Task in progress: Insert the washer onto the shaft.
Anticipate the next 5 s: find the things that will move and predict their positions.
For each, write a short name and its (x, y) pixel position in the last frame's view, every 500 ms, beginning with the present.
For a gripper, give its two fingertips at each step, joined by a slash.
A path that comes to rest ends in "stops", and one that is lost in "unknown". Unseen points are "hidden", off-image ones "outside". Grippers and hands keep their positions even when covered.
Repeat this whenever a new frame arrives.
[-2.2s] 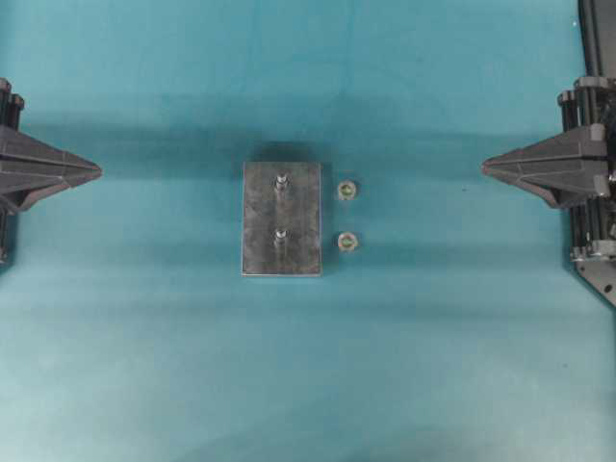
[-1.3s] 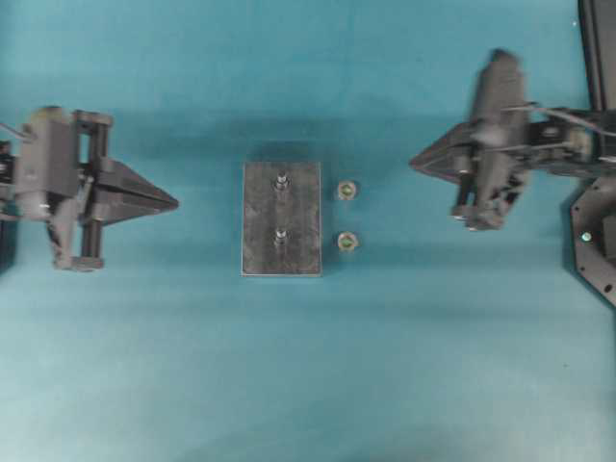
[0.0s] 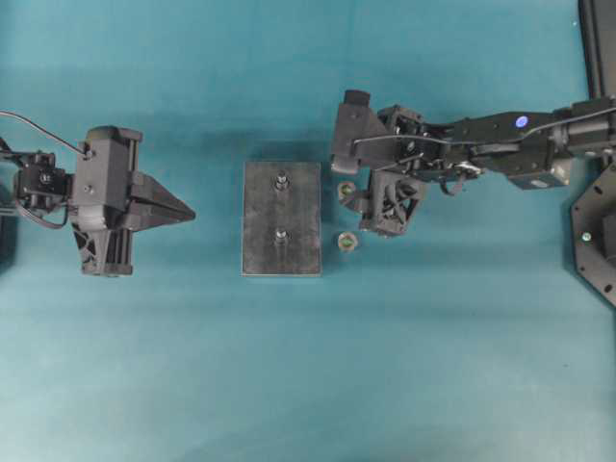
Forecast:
metal washer: (346, 190) (346, 190) (345, 191) (330, 186) (292, 170) (283, 171) (280, 176) (280, 178) (280, 178) (281, 180) (282, 184)
robot's right gripper: (345, 208)/(353, 166) (345, 215)/(352, 176) (346, 207)/(349, 188) (332, 187)/(336, 167) (291, 171)/(294, 150) (283, 186)/(285, 164) (279, 188)/(281, 166) (283, 185)/(285, 163) (282, 193)/(287, 147) (282, 210)/(285, 162) (286, 200)/(291, 158)

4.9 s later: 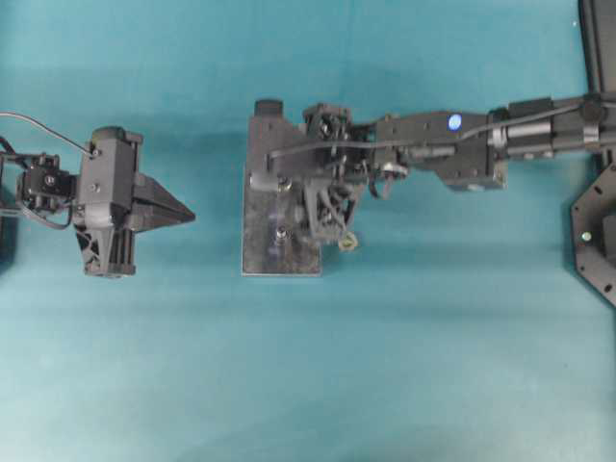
metal washer: (347, 242) (347, 242) (347, 242) (347, 242) (345, 240) (339, 234) (333, 229) (319, 229) (302, 231) (285, 233) (281, 236)
robot's right gripper: (286, 212)/(289, 168) (294, 190)/(299, 148) (347, 243)/(349, 202) (352, 262)/(353, 221) (351, 265)/(352, 225) (350, 259)/(351, 235) (351, 243)/(353, 224) (303, 238)/(304, 217) (286, 243)/(286, 222) (283, 244)/(284, 223) (287, 257)/(288, 214)

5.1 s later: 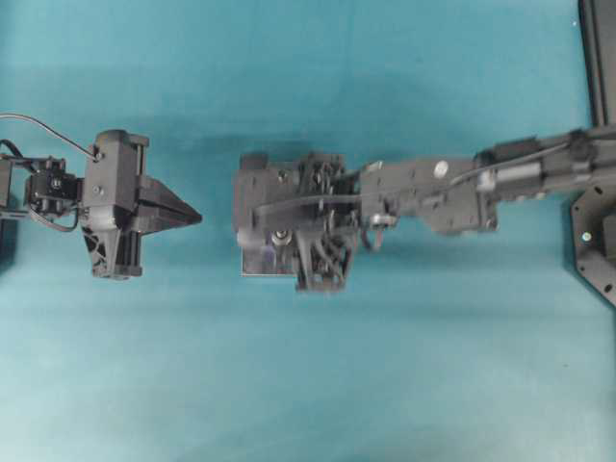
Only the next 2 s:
robot's right gripper: (289, 265)/(289, 221) (284, 258)/(285, 220) (283, 270)/(283, 233) (291, 238)/(294, 201) (318, 225)/(321, 187)

